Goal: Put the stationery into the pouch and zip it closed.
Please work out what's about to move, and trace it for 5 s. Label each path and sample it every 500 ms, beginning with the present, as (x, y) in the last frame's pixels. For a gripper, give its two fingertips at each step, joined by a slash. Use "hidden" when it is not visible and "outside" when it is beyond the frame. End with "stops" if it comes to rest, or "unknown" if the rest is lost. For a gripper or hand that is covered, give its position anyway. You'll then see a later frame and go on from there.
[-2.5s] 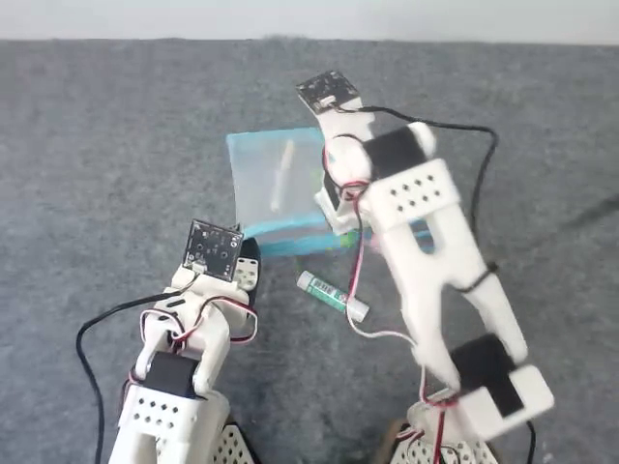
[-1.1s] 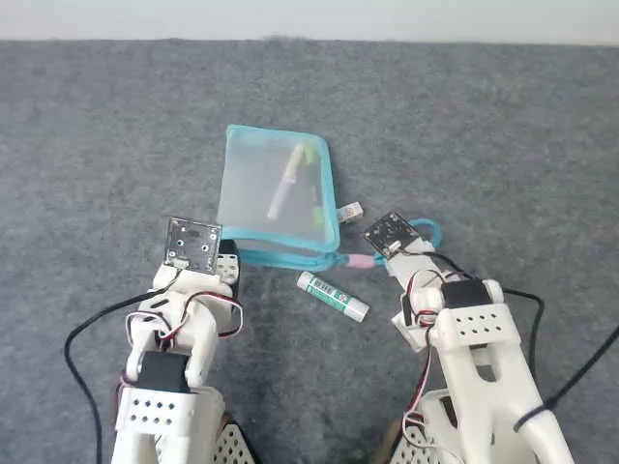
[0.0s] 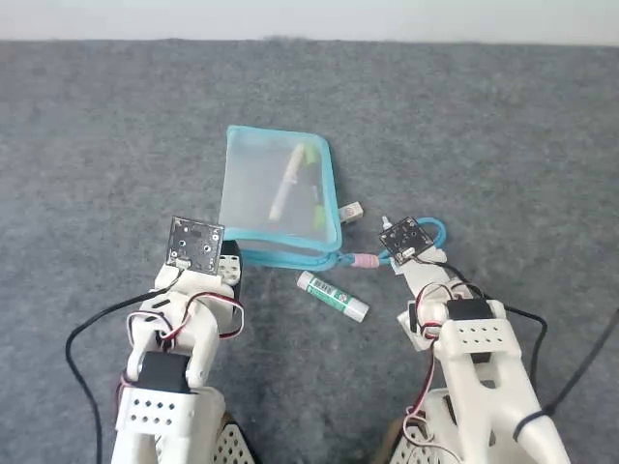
light blue pen: (413, 274) (410, 275) (408, 276) (406, 276) (406, 277) (439, 259) (481, 237) (477, 233) (367, 258) (343, 302) (341, 277)
right gripper: (406, 283)/(435, 274) (407, 285)/(430, 277) (407, 286)/(424, 280) (405, 287)/(417, 282) (403, 282)/(414, 278) (435, 265)/(446, 262) (477, 245)/(487, 245) (471, 242)/(482, 241) (364, 266)/(374, 258) (342, 307)/(349, 297) (338, 281)/(346, 271)

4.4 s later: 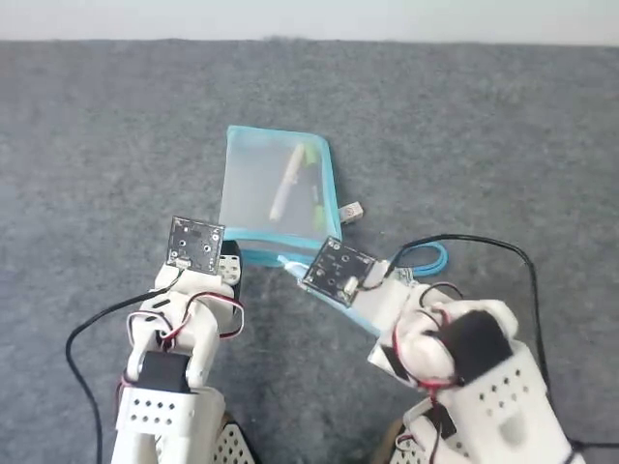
translucent blue zipper pouch: (280, 198) (285, 198) (289, 197) (293, 196) (301, 198) (305, 198) (301, 198) (315, 207) stops
light blue pen: (343, 306) (342, 282) (340, 258) (339, 234) (344, 232) (348, 229) (345, 229) (343, 251) stops
white pen: (286, 182) (290, 180) (293, 179) (296, 178) (301, 179) (304, 180) (299, 180) (311, 190) (307, 185) (303, 181) (303, 181)
green highlighter: (315, 187) hidden hidden hidden hidden hidden hidden hidden hidden (351, 190) (350, 190)
left gripper: (221, 226)/(228, 230) (228, 227)/(235, 231) (234, 227)/(242, 231) (241, 228)/(249, 232) (251, 232)/(258, 237) (257, 235)/(265, 240) stops
right gripper: (342, 312)/(349, 302) (339, 286)/(346, 276) (335, 260)/(343, 251) (332, 234)/(340, 226) (337, 233)/(346, 225) (338, 229)/(351, 220) (327, 219)/(352, 204) (341, 230)/(365, 215) (366, 242)/(388, 229) (380, 254)/(400, 243) (350, 265)/(367, 253)

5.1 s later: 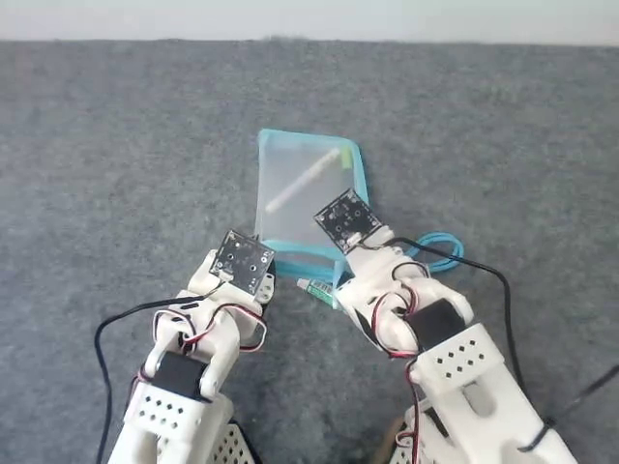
translucent blue zipper pouch: (313, 206) (314, 206) (315, 207) (314, 207) (312, 206) (289, 208) (294, 206) (300, 205) stops
light blue pen: (341, 256) (342, 256) (343, 256) (339, 255) (332, 253) (297, 253) (306, 252) (317, 251) (325, 249) (325, 248) (323, 241)
white pen: (303, 181) (303, 181) (303, 181) (303, 181) (303, 181) (287, 180) (290, 180) (295, 180) stops
green highlighter: (350, 190) (351, 190) (351, 190) (350, 191) (350, 191) (332, 198) (335, 196) (341, 194) stops
left gripper: (258, 236)/(265, 241) (259, 236)/(265, 241) (259, 236)/(266, 241) (258, 236)/(264, 240) (256, 236)/(262, 240) (225, 232)/(232, 236) (233, 233)/(240, 237) (242, 234)/(249, 239) (249, 235)/(256, 240) stops
right gripper: (344, 267)/(361, 255) (334, 273)/(348, 262) (324, 279)/(336, 268) (338, 281)/(349, 271) (358, 282)/(369, 273) (402, 276)/(413, 268) (365, 282)/(376, 273) (345, 282)/(354, 273) (342, 277)/(352, 269) (335, 278)/(344, 269) (330, 275)/(339, 266)

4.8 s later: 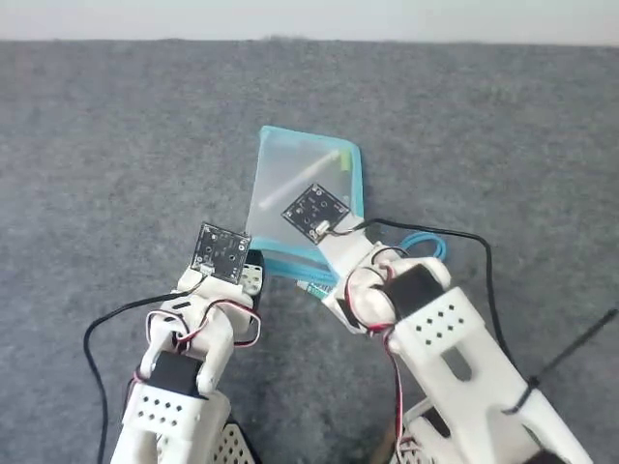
translucent blue zipper pouch: (306, 205) (304, 204) (310, 201) (318, 201) (320, 198) (311, 187) (312, 188) (304, 190) (300, 191) (305, 188) (311, 191)
light blue pen: (325, 246) (321, 233) (334, 224) (353, 220) (356, 214) (326, 190) (311, 188) (297, 181) (290, 175) (295, 170) (305, 165)
white pen: (299, 180) (296, 177) (294, 175) (300, 175) (301, 175) (290, 171) hidden hidden (277, 174) (281, 172) (291, 172)
green highlighter: (345, 193) (343, 192) (346, 187) (351, 184) (357, 185) hidden hidden hidden hidden (293, 166) (300, 167)
left gripper: (249, 235)/(256, 240) (248, 234)/(255, 239) (253, 233)/(261, 238) (262, 232)/(271, 237) (262, 230)/(271, 235) (258, 228)/(268, 233) (262, 227)/(274, 234) stops
right gripper: (332, 276)/(341, 268) (327, 273)/(337, 264) (352, 246)/(362, 239) (365, 222)/(376, 216) (351, 206)/(362, 199) (311, 188)/(322, 182) (291, 197)/(302, 190) (286, 212)/(297, 204) (296, 216)/(309, 206) (319, 217)/(338, 195) (331, 236)/(357, 193)

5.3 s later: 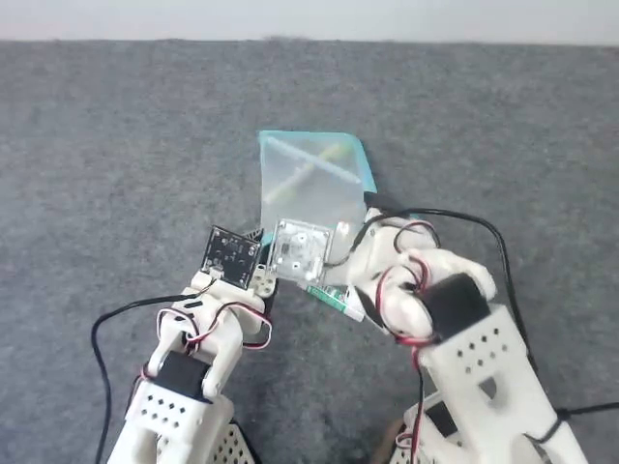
translucent blue zipper pouch: (317, 198) (318, 199) (319, 200) (319, 201) (316, 202) (329, 219) (326, 223) (313, 218) (286, 213) (262, 208) (255, 203)
light blue pen: (315, 161) (316, 161) (317, 160) (321, 165) (322, 166) (342, 176) (343, 181) (327, 182) (299, 176) (274, 170) (261, 166)
white pen: (300, 175) (302, 174) (304, 174) (305, 175) (305, 174) (324, 188) (325, 193) (309, 192) (285, 188) (262, 183) (250, 179)
green highlighter: (311, 173) (312, 173) (312, 173) (317, 173) (319, 172) (338, 188) (336, 196) (322, 193) (296, 188) (273, 183) (263, 180)
left gripper: (263, 229)/(275, 235) (263, 230)/(274, 235) (263, 231)/(274, 236) (261, 230)/(271, 236) (255, 229)/(268, 236) (247, 226)/(276, 243) (248, 227)/(275, 246) (250, 227)/(263, 242) (219, 225)/(230, 236) (194, 223)/(203, 231) (189, 223)/(198, 230)
right gripper: (337, 246)/(366, 194) (327, 244)/(355, 197) (317, 242)/(345, 200) (319, 232)/(349, 199) (318, 232)/(349, 199) (329, 253)/(361, 223) (322, 271)/(352, 235) (331, 257)/(358, 227) (345, 258)/(372, 234) (353, 267)/(381, 246) (338, 304)/(364, 277)

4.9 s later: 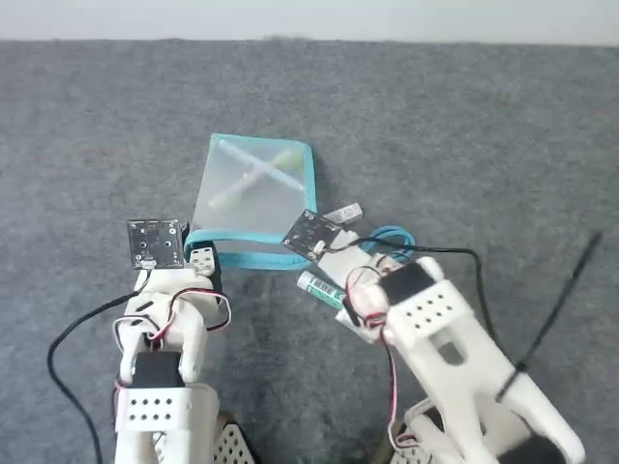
translucent blue zipper pouch: (255, 203) (255, 203) (255, 203) (255, 203) (268, 206) (295, 211) (321, 216) (313, 217) (311, 216) (308, 210) (303, 201)
light blue pen: (261, 166) (261, 166) (261, 166) (261, 166) (274, 169) (302, 174) (330, 179) (328, 181) (326, 180) (317, 175) (305, 168)
green and white glue stick: (333, 296) (330, 294) (330, 293) (330, 293) (345, 293) (378, 291) (411, 288) (397, 284) (346, 288) (329, 254) (326, 224)
white pen: (250, 179) (250, 179) (250, 179) (250, 179) (262, 181) (289, 186) (317, 191) (310, 190) (309, 190) (304, 186) (294, 179)
green highlighter: (263, 180) (263, 180) (263, 180) (263, 180) (276, 182) (302, 188) (329, 194) (324, 194) (322, 193) (317, 188) (307, 181)
left gripper: (189, 223)/(198, 230) (189, 223)/(198, 230) (189, 223)/(198, 230) (189, 223)/(198, 230) (202, 225)/(211, 232) (230, 229)/(239, 236) (257, 232)/(267, 240) (244, 223)/(254, 233) stops
right gripper: (339, 304)/(366, 276) (333, 305)/(352, 283) (335, 305)/(348, 286) (336, 306)/(346, 288) (351, 305)/(361, 288) (382, 303)/(393, 286) (414, 301)/(424, 284) (401, 299)/(413, 282) (353, 302)/(362, 283) (334, 268)/(344, 250) (328, 238)/(339, 221)

